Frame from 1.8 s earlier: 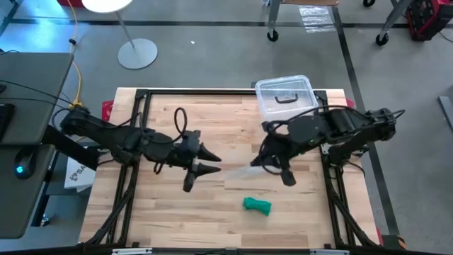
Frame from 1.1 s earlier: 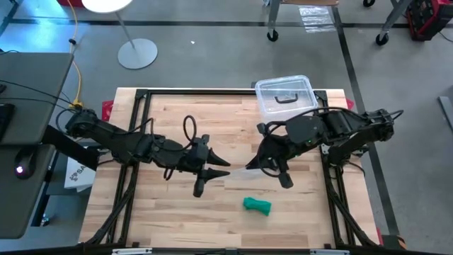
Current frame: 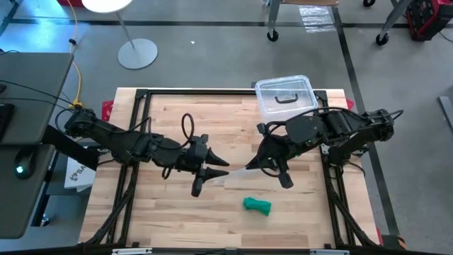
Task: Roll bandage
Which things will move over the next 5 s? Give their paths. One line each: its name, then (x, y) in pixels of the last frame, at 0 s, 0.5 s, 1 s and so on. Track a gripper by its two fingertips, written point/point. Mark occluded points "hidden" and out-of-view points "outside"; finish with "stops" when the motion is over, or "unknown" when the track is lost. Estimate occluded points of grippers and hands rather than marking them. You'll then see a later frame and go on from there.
clear plastic zip bag: (239, 174) (239, 176) (241, 176) (242, 177) (240, 177) (242, 178) (246, 182) (245, 176) (247, 176) (242, 180) (228, 171)
robot's left gripper: (228, 165)/(228, 173) (228, 165)/(228, 173) (229, 167)/(229, 174) (227, 168)/(226, 176) (230, 164)/(230, 172) (228, 162)/(228, 170) (231, 165)/(231, 173) (231, 165)/(231, 173) (231, 170)/(230, 177) (226, 175)/(226, 175) (217, 168)/(217, 168)
robot's right gripper: (247, 168)/(247, 168) (247, 168)/(247, 168) (246, 168)/(246, 168) (247, 168)/(247, 168) (247, 168)/(247, 168) (247, 168)/(247, 168) (246, 168)/(246, 168) (245, 167)/(245, 167) (245, 166)/(245, 166) (244, 162)/(244, 162) (234, 163)/(234, 151)

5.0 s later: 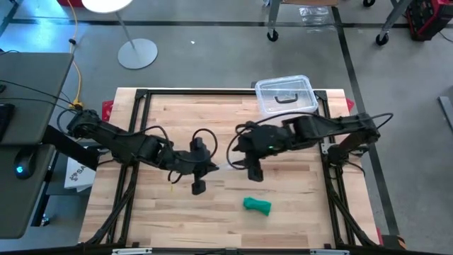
clear plastic zip bag: (228, 171) (224, 170) (221, 170) (213, 137) (211, 137) (212, 146) (211, 139) (210, 139) (211, 142) (212, 146) (214, 149)
robot's left gripper: (217, 168)/(217, 168) (216, 168)/(216, 169) (215, 154)/(215, 159) (186, 115)/(186, 118) (185, 108)/(184, 117) (200, 124)/(199, 131) (199, 117)/(198, 131) (205, 124)/(205, 127) (198, 119)/(198, 119) (201, 125)/(201, 125) (209, 139)/(209, 139)
robot's right gripper: (234, 163)/(234, 151) (225, 168)/(225, 168) (233, 164)/(233, 164) (228, 135)/(228, 135) (227, 132)/(227, 132) (227, 136)/(227, 136) (227, 134)/(227, 134) (227, 134)/(227, 134) (235, 121)/(237, 115) (205, 120)/(208, 108) (209, 139)/(210, 131)

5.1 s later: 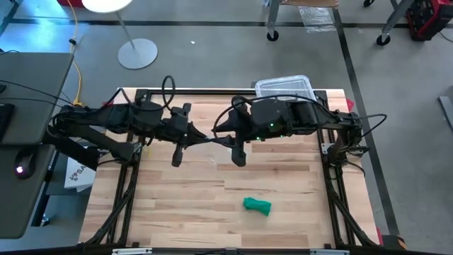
clear plastic zip bag: (214, 150) (215, 153) (214, 152) (212, 151) (211, 150) (210, 148) (210, 147) (210, 148) (208, 148) stops
robot's left gripper: (210, 140)/(210, 140) (210, 143)/(210, 143) (209, 142)/(209, 142) (208, 140)/(208, 140) (206, 136)/(206, 136) (206, 136)/(206, 136) (206, 137)/(206, 137) (205, 137)/(205, 137) (203, 135)/(203, 135) stops
robot's right gripper: (211, 140)/(212, 132) (210, 142)/(211, 138) (212, 143)/(213, 141) (217, 147)/(218, 144) (221, 146)/(222, 141) (205, 138)/(207, 131) (204, 135)/(205, 134) (207, 140)/(207, 139) (213, 149)/(214, 148) (220, 155)/(220, 153) (227, 158)/(229, 150)

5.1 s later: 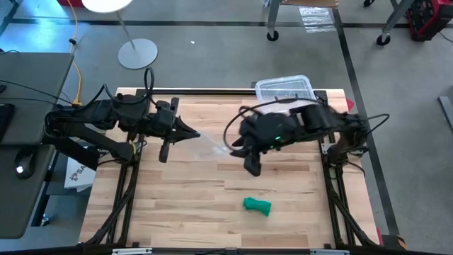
robot's right gripper: (231, 155)/(232, 147) (217, 147)/(218, 139) (222, 151)/(223, 149) (227, 155)/(228, 152) (229, 151)/(231, 146) (222, 150)/(222, 148) (222, 157)/(223, 153) (217, 152)/(219, 147) (222, 152)/(222, 152) (223, 156)/(224, 156) (226, 162)/(228, 156)

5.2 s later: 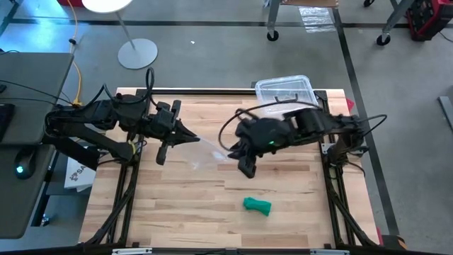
clear plastic zip bag: (205, 154) (206, 154) (207, 154) (210, 155) (213, 156) (217, 153) (221, 143) (222, 121) (236, 117) (231, 121) (228, 119)
robot's left gripper: (199, 139)/(199, 139) (199, 140)/(199, 140) (199, 140)/(199, 140) (199, 142)/(199, 142) (200, 141)/(200, 141) (202, 138)/(201, 145) (207, 133)/(207, 140) (216, 129)/(217, 133) (223, 134)/(223, 139) (218, 137)/(218, 137) (212, 134)/(212, 134)
robot's right gripper: (229, 157)/(231, 151) (219, 148)/(221, 142) (217, 150)/(218, 144) (216, 147)/(218, 141) (217, 157)/(217, 156) (241, 159)/(241, 159) (230, 162)/(230, 162) (218, 138)/(218, 138) (217, 138)/(217, 138) (215, 145)/(215, 145) (220, 151)/(223, 145)

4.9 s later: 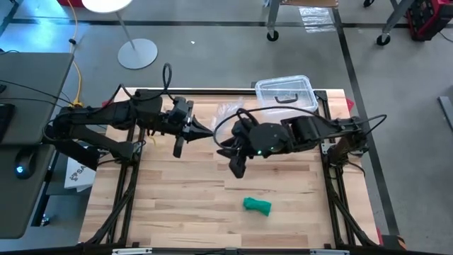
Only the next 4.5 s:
clear plastic zip bag: (228, 119) (228, 121) (226, 118) (213, 111) (205, 110) (200, 107) (196, 99) (195, 83) (194, 71) (195, 69)
robot's left gripper: (213, 133)/(213, 133) (212, 135)/(212, 135) (213, 133)/(212, 133) (196, 124)/(196, 124) (199, 127)/(199, 127) (195, 123)/(195, 123) (188, 114)/(188, 114) (196, 92)/(196, 92) (194, 71)/(194, 71) (196, 73)/(196, 73)
robot's right gripper: (218, 153)/(220, 147) (216, 140)/(217, 137) (214, 133)/(214, 133) (227, 121)/(227, 121) (201, 130)/(204, 119) (207, 123)/(207, 123) (214, 128)/(214, 128) (210, 133)/(214, 123) (206, 116)/(213, 108) (205, 104)/(207, 101)

